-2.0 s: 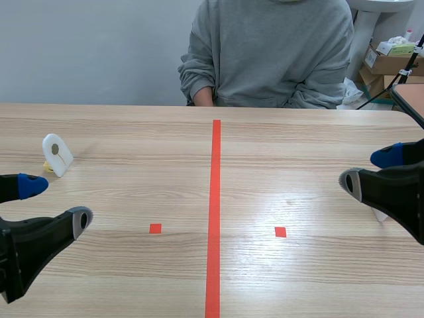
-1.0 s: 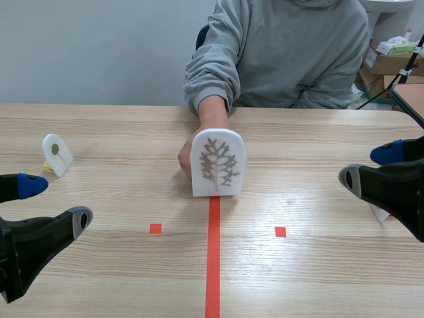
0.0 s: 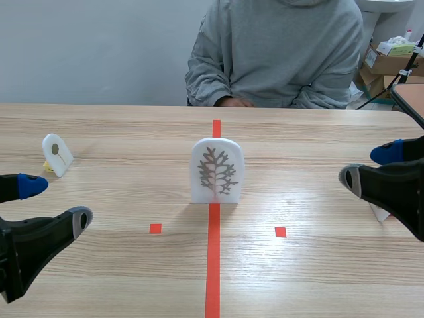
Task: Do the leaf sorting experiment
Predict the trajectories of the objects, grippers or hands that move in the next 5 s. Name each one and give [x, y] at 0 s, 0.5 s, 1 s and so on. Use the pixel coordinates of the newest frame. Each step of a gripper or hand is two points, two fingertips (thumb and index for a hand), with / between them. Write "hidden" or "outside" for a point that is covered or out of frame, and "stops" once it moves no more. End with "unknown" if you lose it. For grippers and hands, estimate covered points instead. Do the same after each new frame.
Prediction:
white plaque with grey branching leaf: [217, 172] [217, 172] [217, 172] [217, 172] [217, 172] [217, 172] [217, 172] [217, 172] [215, 173] [232, 166] [313, 138]
robot's left gripper: [47, 185]/[87, 208] [47, 185]/[87, 208] [47, 185]/[87, 208] [47, 185]/[87, 208] [47, 185]/[87, 208] [48, 189]/[87, 213] [50, 193]/[90, 216] stops
robot's right gripper: [338, 170]/[368, 153] [339, 172]/[369, 154] [339, 172]/[369, 154] [346, 185]/[377, 163] [331, 159]/[361, 132] [260, 172]/[279, 146] [211, 178]/[229, 153] [203, 173]/[216, 156] [207, 165]/[210, 161] [211, 164]/[212, 162] [324, 131]/[327, 130]

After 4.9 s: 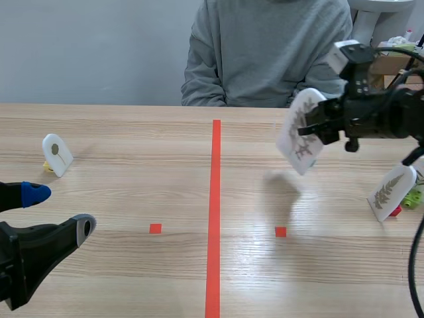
white plaque with grey branching leaf: [303, 131] [356, 165] [373, 185] [379, 189] stops
green compound leaf card on yellow block: hidden hidden hidden hidden hidden hidden hidden hidden hidden [209, 173] [210, 137]
hand on the left: outside outside outside outside outside outside outside outside outside [222, 197]/[203, 203] [223, 165]/[202, 170]
robot's right gripper: [307, 119]/[310, 118] [359, 150]/[362, 150] [386, 172]/[390, 172] [376, 171]/[402, 171] [365, 163]/[399, 158] [392, 162]/outside [387, 174]/[421, 162] stops

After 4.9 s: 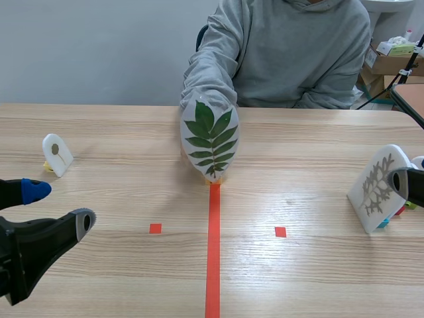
green compound leaf card on yellow block: [210, 138] [210, 131] [210, 131] [210, 131] [210, 131] [210, 131] [210, 131] [210, 131] [210, 131] [211, 129] [213, 125]
hand on the left: [222, 166]/[203, 172] [229, 158]/[199, 165] [250, 95]/[242, 105] outside outside outside outside outside outside outside outside
robot's left gripper: [50, 189]/[90, 210] [50, 189]/[90, 210] [50, 189]/[90, 210] [50, 189]/[90, 210] [50, 189]/[90, 210] [50, 189]/[90, 210] [50, 191]/[90, 213] [51, 195]/[91, 218] stops
robot's right gripper: [387, 172]/[421, 160] [387, 172]/[421, 160] [387, 171]/[421, 159] [387, 171]/[421, 159] [387, 171]/[421, 159] [390, 169]/outside [343, 109]/[374, 92] [246, 103]/[270, 91] [205, 127]/[229, 116] [209, 118]/[227, 110] [216, 111]/[218, 110]

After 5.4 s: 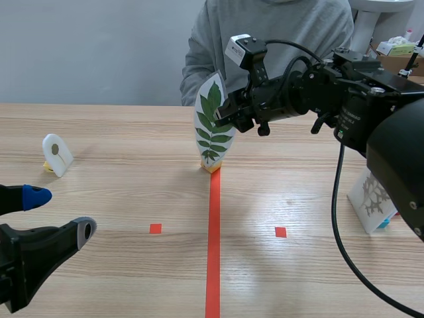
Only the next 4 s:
green compound leaf card on yellow block: [215, 124] [280, 106] [337, 109] [363, 132] [356, 129] [351, 127] stops
hand on the left: outside outside outside outside outside outside outside [98, 65]/[94, 73] [230, 45]/[244, 54]
hand on the right: outside outside outside outside outside [223, 100]/[219, 109] [197, 79]/[195, 87] [204, 58]/[203, 69] [253, 41]/[243, 50]
robot's left gripper: [51, 196]/[91, 219] [51, 196]/[91, 219] [51, 196]/[91, 219] [51, 195]/[91, 218] [51, 195]/[91, 218] [51, 195]/[91, 218] [51, 196]/[91, 219] [50, 187]/[90, 206] [51, 189]/[90, 209]
robot's right gripper: [217, 110]/[218, 110] [285, 69]/[286, 69] [358, 104]/[358, 104] [384, 114]/[386, 114] [369, 101]/[395, 106] [355, 90]/[399, 96] [353, 110]/[396, 91] [357, 203]/[389, 185] [351, 239]/[382, 219]

